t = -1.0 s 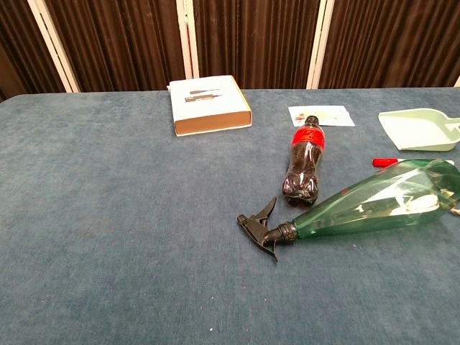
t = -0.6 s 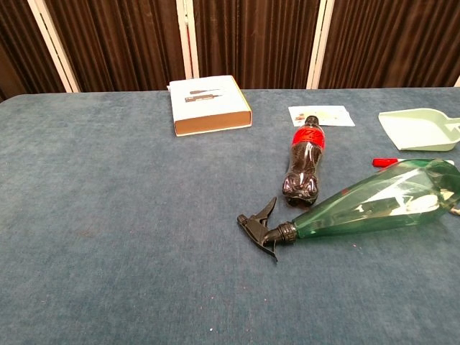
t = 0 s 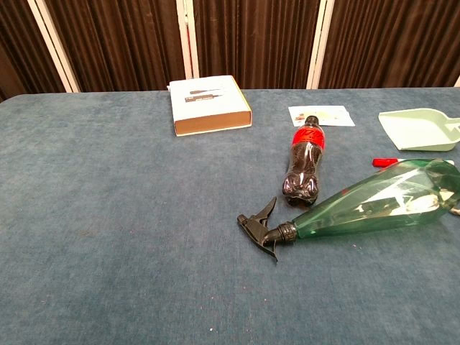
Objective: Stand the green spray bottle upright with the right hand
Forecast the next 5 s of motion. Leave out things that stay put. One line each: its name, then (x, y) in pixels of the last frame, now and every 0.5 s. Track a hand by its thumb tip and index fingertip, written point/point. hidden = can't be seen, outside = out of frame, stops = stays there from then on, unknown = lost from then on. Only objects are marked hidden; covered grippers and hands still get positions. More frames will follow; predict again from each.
green spray bottle: (368, 206) (368, 206) (368, 206) (368, 206) (368, 206) (372, 208) (373, 196) (377, 136) (412, 80) (439, 107) (436, 163)
right robot hand: outside (459, 262)/(427, 175) (358, 262)/(312, 172) (338, 254)/(297, 184) (347, 247)/(316, 186) (358, 242)/(336, 194) (356, 225)/(344, 180) (352, 161)/(359, 104) (357, 101)/(385, 29) outside outside

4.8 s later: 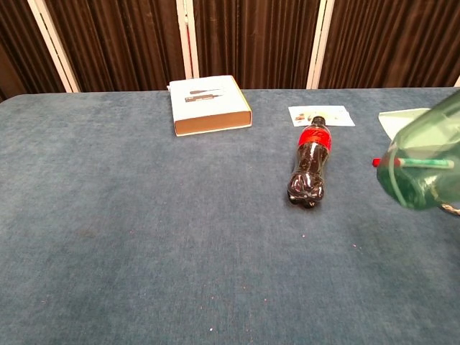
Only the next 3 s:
green spray bottle: (438, 146) (433, 190) (430, 202) (429, 205) (426, 195) stops
right robot hand: outside outside (440, 179)/(440, 152) (431, 190)/(445, 132) (431, 190)/(454, 131) outside outside

